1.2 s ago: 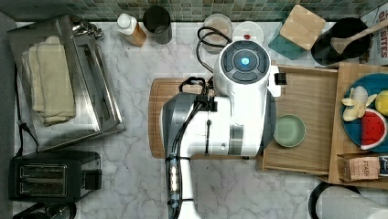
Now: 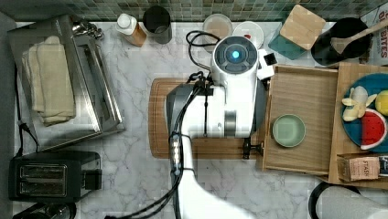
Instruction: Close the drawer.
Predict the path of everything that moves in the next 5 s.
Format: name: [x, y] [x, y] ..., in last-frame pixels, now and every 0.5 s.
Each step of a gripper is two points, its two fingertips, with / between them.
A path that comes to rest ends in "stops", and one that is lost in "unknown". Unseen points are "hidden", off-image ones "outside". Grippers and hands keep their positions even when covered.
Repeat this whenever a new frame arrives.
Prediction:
wooden drawer with black handle: [298, 119] [298, 119] [298, 119] [298, 119] [298, 119] [298, 119] [305, 119] [318, 120] [341, 122] [362, 123] [362, 123]
small green bowl: [289, 131] [289, 131] [289, 131] [289, 131] [289, 131] [289, 131] [295, 131] [307, 132] hidden hidden hidden
gripper: [233, 92]/[228, 90] [227, 102]/[222, 100] [226, 98]/[221, 97] [229, 96]/[224, 95] [231, 100]/[226, 99] [238, 108]/[234, 107] [253, 111]/[248, 111] [265, 111]/[261, 111] [294, 114]/[289, 114] [312, 115]/[307, 115] [312, 115]/[307, 114]

